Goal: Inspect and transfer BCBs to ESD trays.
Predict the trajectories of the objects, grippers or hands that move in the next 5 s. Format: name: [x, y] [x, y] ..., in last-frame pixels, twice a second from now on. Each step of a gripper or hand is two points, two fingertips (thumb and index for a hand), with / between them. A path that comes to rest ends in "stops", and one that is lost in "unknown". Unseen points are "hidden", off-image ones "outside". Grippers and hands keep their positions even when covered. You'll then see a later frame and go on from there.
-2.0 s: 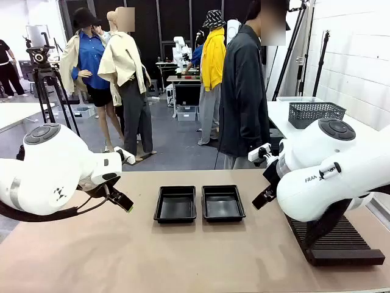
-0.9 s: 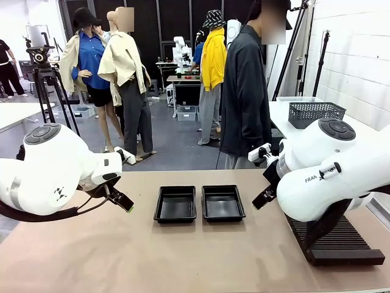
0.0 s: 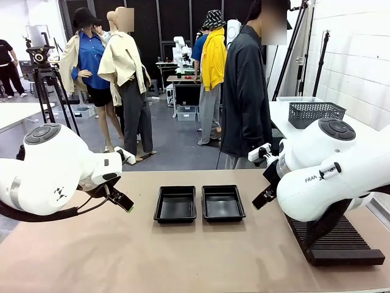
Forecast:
green circuit board: hidden hidden hidden hidden hidden hidden [319, 99] [315, 79] [314, 76] stops
hand on the left: outside outside [264, 156]/[261, 161] [293, 112]/[292, 117] [320, 109]/[321, 112] [317, 113]/[319, 116] [319, 95]/[320, 98] [314, 80]/[316, 82] stops
robot's left gripper: [130, 210]/[111, 198] [131, 208]/[112, 196] [135, 179]/[117, 177] [100, 147]/[90, 161] [57, 133]/[57, 154] [46, 145]/[50, 166] [48, 144]/[53, 165] [51, 148]/[56, 170] stops
robot's right gripper: [275, 193]/[256, 206] [275, 192]/[256, 206] [273, 175]/[253, 180] [285, 161]/[276, 150] [326, 155]/[329, 137] [337, 158]/[343, 138] stops

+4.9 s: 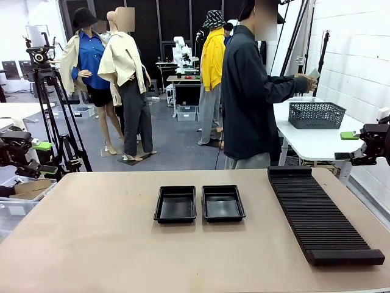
green circuit board: [313, 75] [313, 79] [313, 81] [313, 81] [313, 80] [312, 81] [310, 84] [308, 80] [290, 93] [263, 118] [272, 156]
hand on the left: [313, 79]/[317, 81] [312, 81]/[317, 83] [312, 82]/[316, 85] [310, 83]/[314, 86] [307, 84]/[310, 87] [307, 85]/[310, 89] [308, 82]/[312, 86] [304, 81]/[308, 84] [290, 92]/[294, 95] [261, 114]/[263, 118] [268, 148]/[269, 157]
hand on the right: [307, 75]/[312, 76] [307, 76]/[312, 78] [307, 77]/[311, 79] [307, 77]/[311, 80] [307, 79]/[309, 81] [307, 78]/[309, 80] [305, 78]/[311, 79] [303, 77]/[308, 78] [288, 88]/[292, 90] [274, 113]/[279, 116] [272, 126]/[276, 130]

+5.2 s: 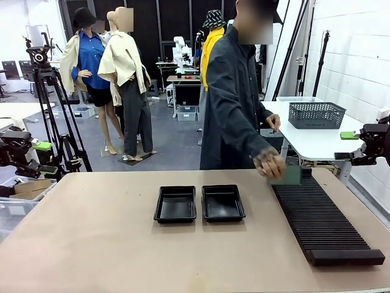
green circuit board: [285, 175] [303, 190] [308, 193] stops
hand on the left: [282, 165]/[282, 176] [302, 178]/[304, 189] [301, 175]/[303, 183] [292, 164]/[293, 169] [242, 148]/[241, 155] [231, 160]/[228, 167] [242, 161]/[240, 167] [257, 159]/[255, 165] [288, 136]/[287, 142] outside outside
hand on the right: [272, 127]/[275, 131] [272, 128]/[275, 133] [271, 129]/[274, 134] [270, 129]/[273, 134] [269, 126]/[272, 131] [269, 123]/[272, 128] [271, 122]/[274, 126] [271, 120]/[274, 124] [271, 116]/[274, 120] outside outside
robot's right gripper: [334, 157]/[340, 137] [334, 157]/[340, 137] [334, 157]/[340, 137] [334, 157]/[340, 137] [334, 157]/[340, 137] [326, 154]/[324, 139] [312, 163]/[305, 162] [310, 168]/[309, 177] [315, 172]/[319, 184] [314, 172]/[322, 184] [310, 177]/[319, 190]

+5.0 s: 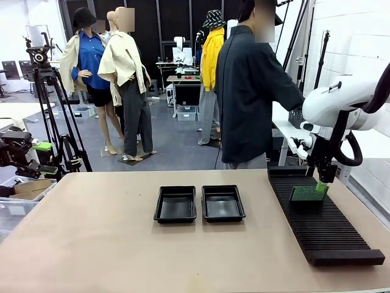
green circuit board: [309, 194] [309, 194] [309, 194] [309, 193] [308, 192] [308, 190] [307, 184] [304, 177] [301, 170] [297, 163] [287, 163]
hand on the left: outside outside [316, 90]/[316, 95] [311, 87]/[312, 91] [314, 85]/[316, 89] [313, 81]/[315, 88] [311, 86]/[314, 89] outside outside outside outside
hand on the right: outside outside [289, 83]/[293, 85] outside outside outside [304, 82]/[310, 84] [301, 82]/[306, 84] [298, 83]/[302, 84] [294, 83]/[299, 85] outside
robot's right gripper: [310, 177]/[319, 190] [306, 182]/[315, 195] [306, 184]/[314, 196] [308, 189]/[311, 193] [309, 190]/[309, 190] [309, 190]/[310, 190] [308, 182]/[308, 183] [310, 172]/[310, 173] [307, 167]/[308, 168] [298, 161]/[298, 161] [294, 161]/[294, 162]

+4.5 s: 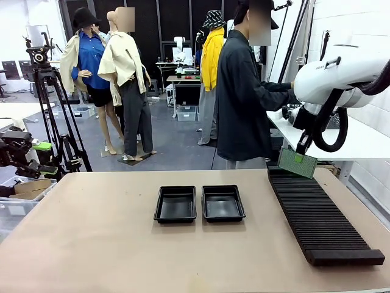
green circuit board: [297, 163] [287, 163] [276, 163] [258, 166] [230, 172] [206, 179] [190, 186] [176, 193] [172, 196] stops
robot's right gripper: [298, 161]/[298, 161] [294, 161]/[294, 162] [280, 157]/[279, 157] [263, 163]/[262, 162] [232, 168]/[232, 167] [207, 172]/[207, 172] [192, 181]/[191, 181] [180, 187]/[180, 186] [175, 190]/[175, 189] stops

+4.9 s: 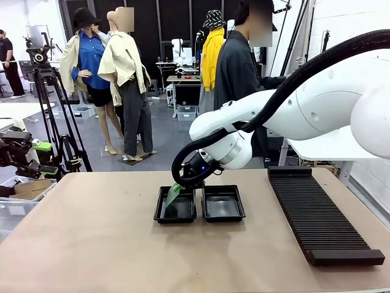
green circuit board: [172, 196] [172, 200] [173, 203] [174, 203] [177, 206] stops
robot's right gripper: [176, 189]/[175, 189] [176, 189]/[175, 189] [177, 195]/[177, 195] [179, 196]/[171, 190] [190, 194]/[171, 183] stops

